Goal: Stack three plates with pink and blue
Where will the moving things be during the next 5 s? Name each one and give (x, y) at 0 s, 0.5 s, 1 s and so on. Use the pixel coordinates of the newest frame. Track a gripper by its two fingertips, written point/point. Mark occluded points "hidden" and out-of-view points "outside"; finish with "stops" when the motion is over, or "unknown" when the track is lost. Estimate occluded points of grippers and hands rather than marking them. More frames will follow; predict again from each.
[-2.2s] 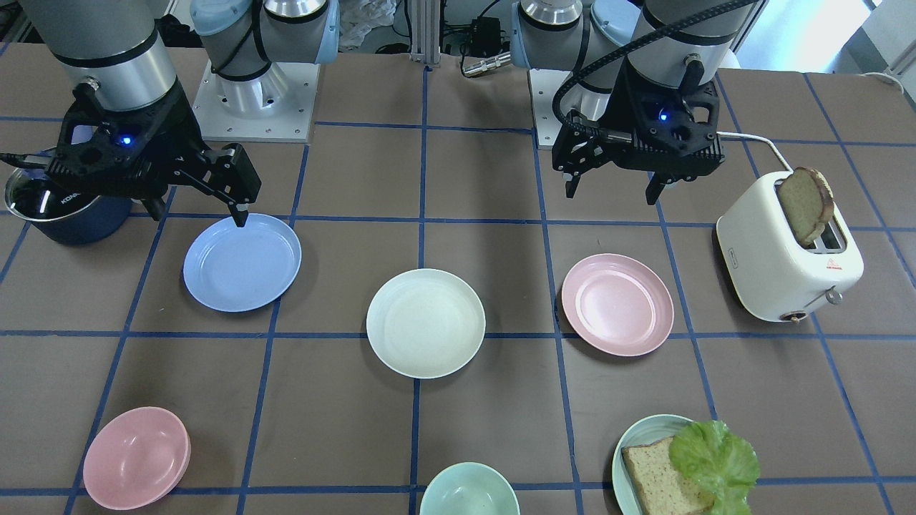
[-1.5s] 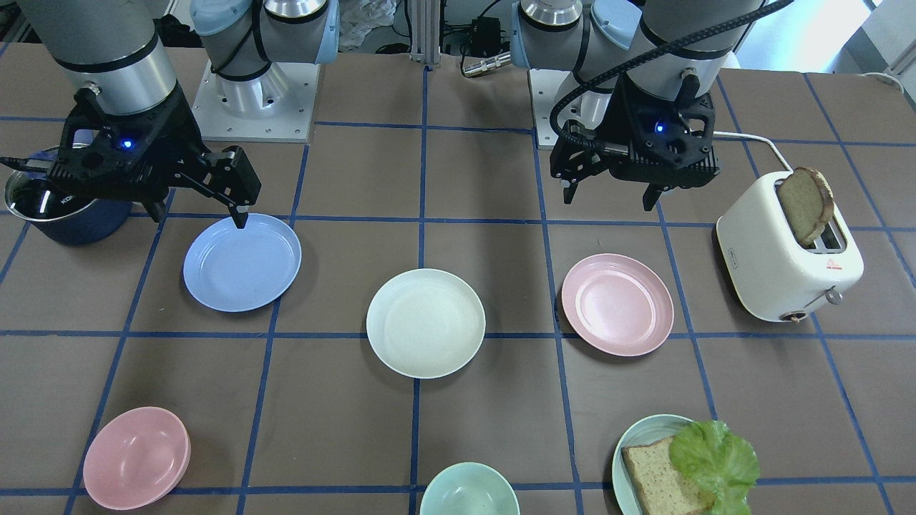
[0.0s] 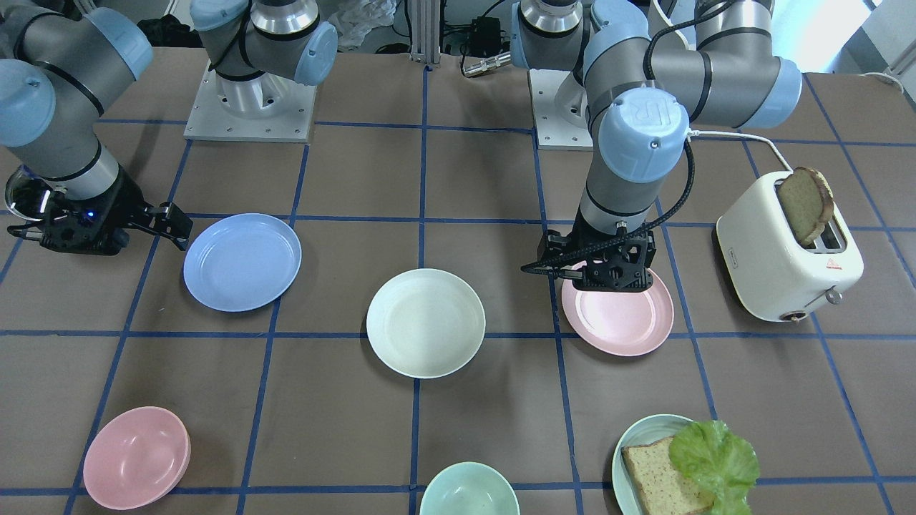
blue plate: (242, 262) (242, 262) (241, 262) (240, 263) (239, 264) (237, 270) (224, 273) (214, 273) stops
pink plate: (617, 303) (617, 303) (618, 305) (620, 307) (622, 310) (630, 314) (632, 325) (610, 331) (554, 328) (498, 326) (466, 318)
robot's left gripper: (611, 284)/(557, 285) (598, 298)/(552, 302) (587, 306)/(548, 310) (575, 310)/(555, 311) (571, 311)/(568, 311) (584, 310)/(582, 310) (583, 314)/(580, 314) (551, 331)/(548, 331) (496, 336)/(493, 336) (439, 329)/(437, 330) (401, 313)/(399, 313)
robot's right gripper: (193, 247)/(141, 248) (201, 260)/(155, 262) (203, 268)/(165, 270) (200, 269)/(172, 270) (192, 269)/(175, 269) (187, 267)/(185, 267) (169, 266)/(167, 266) (158, 267)/(156, 267) stops

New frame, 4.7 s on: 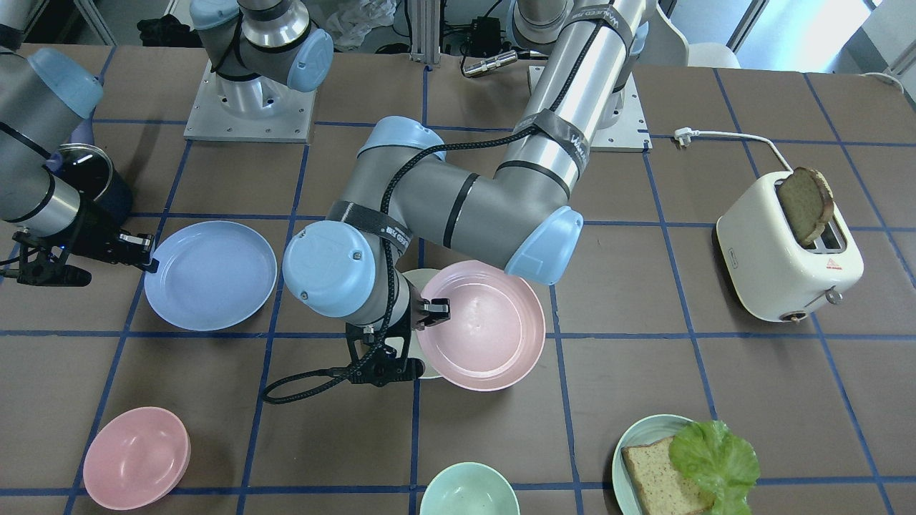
blue plate: (210, 275) (210, 275) (210, 275) (210, 275) (211, 276) (212, 276) (212, 278) (214, 280) (218, 282) (274, 293) (330, 303)
pink plate: (479, 325) (459, 315) (439, 307) (432, 316) (426, 323) stops
robot's left gripper: (423, 323)/(420, 324) (394, 309)/(392, 310) (385, 309)/(383, 309) (380, 319)/(378, 319) (372, 328)/(369, 329) (374, 328)/(372, 329) (379, 326)/(373, 327) (394, 308)/(349, 319) (416, 279)/(357, 293) (472, 253)/(402, 263) (554, 214)/(478, 220)
robot's right gripper: (156, 268)/(154, 268) (157, 268)/(155, 268) (158, 268)/(156, 268) (157, 269)/(155, 269) (157, 269)/(155, 269) (158, 269)/(156, 269) (158, 269)/(156, 269) (159, 270)/(157, 270) (169, 267)/(167, 266) (196, 265)/(194, 265) (267, 283)/(265, 283)

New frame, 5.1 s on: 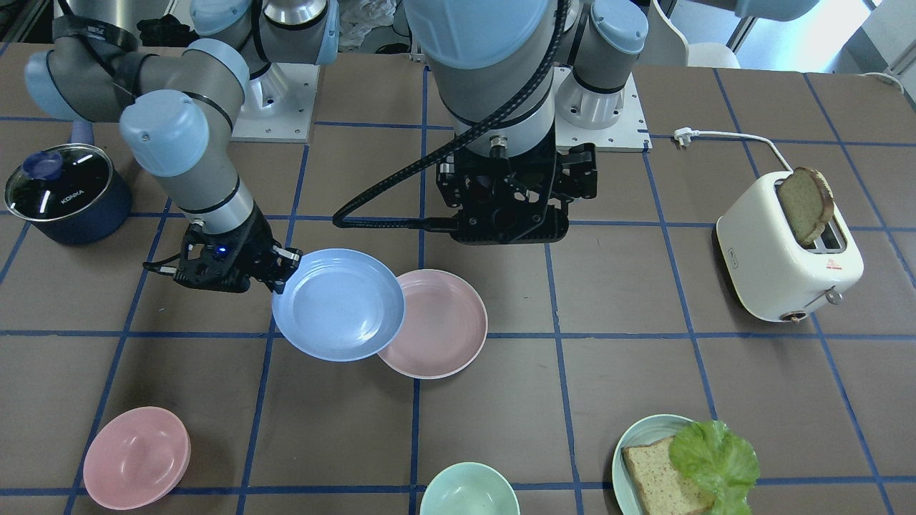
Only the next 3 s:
blue plate: (339, 305) (395, 320) (410, 322) (421, 322) stops
robot's left gripper: (563, 208)/(487, 213) (604, 184)/(539, 188) (624, 172)/(569, 177) (623, 175)/(571, 181) (617, 167)/(568, 172) (596, 158)/(546, 160) (587, 158)/(531, 158)
robot's right gripper: (279, 287)/(277, 287) (338, 301)/(336, 301) (359, 305)/(356, 304) (366, 314)/(328, 308) (323, 291)/(258, 290) (255, 211)/(182, 212) (248, 195)/(174, 197)

